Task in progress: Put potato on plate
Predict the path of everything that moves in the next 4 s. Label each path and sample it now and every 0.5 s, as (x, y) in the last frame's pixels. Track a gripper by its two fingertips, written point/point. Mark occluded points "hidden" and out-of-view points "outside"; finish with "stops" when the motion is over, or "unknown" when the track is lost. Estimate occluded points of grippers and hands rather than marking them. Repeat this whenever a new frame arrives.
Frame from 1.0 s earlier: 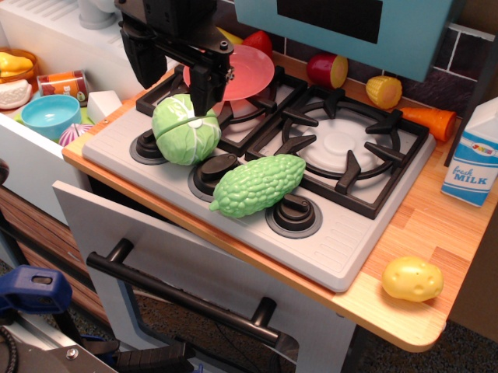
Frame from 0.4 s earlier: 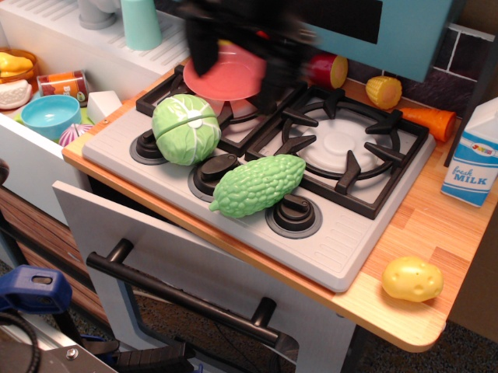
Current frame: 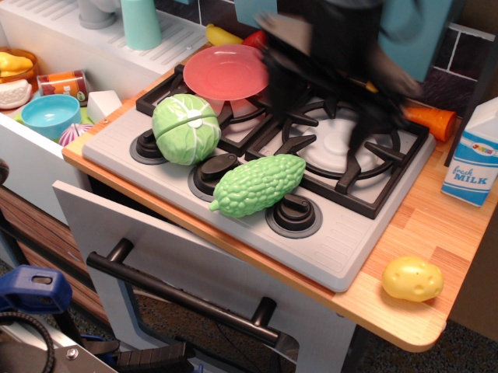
yellow toy potato: (412, 279) (412, 279) (412, 279) (412, 279) (411, 278) (403, 269) (402, 262) (315, 96) (226, 34)
black robot gripper: (279, 123)/(354, 152) (392, 208)/(460, 247) (386, 247)/(451, 288) (380, 259)/(444, 299) (377, 268)/(440, 305) (372, 267)/(427, 295) (373, 264)/(423, 288) (288, 99)/(331, 122) (212, 40)/(237, 58)

